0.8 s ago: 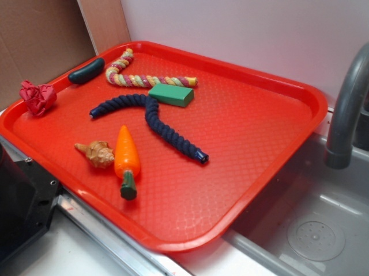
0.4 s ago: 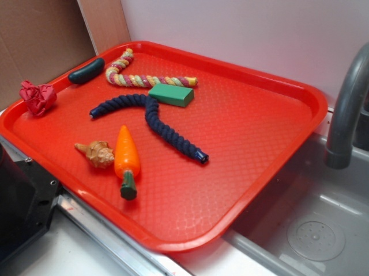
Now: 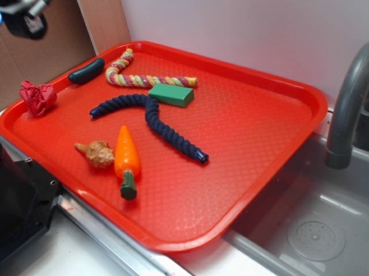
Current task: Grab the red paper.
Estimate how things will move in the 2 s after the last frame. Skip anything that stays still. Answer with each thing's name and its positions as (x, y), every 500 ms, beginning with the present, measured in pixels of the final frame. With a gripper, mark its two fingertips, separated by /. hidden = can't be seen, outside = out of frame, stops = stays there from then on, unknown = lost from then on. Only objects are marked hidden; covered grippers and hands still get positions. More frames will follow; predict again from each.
crumpled red paper: (37, 98) (37, 99) (47, 90) (53, 90) (56, 90)
robot's right gripper: outside/(33, 38) (1, 76)/(37, 84) (42, 94)/(70, 102) (65, 93)/(86, 101) (46, 68)/(68, 74)

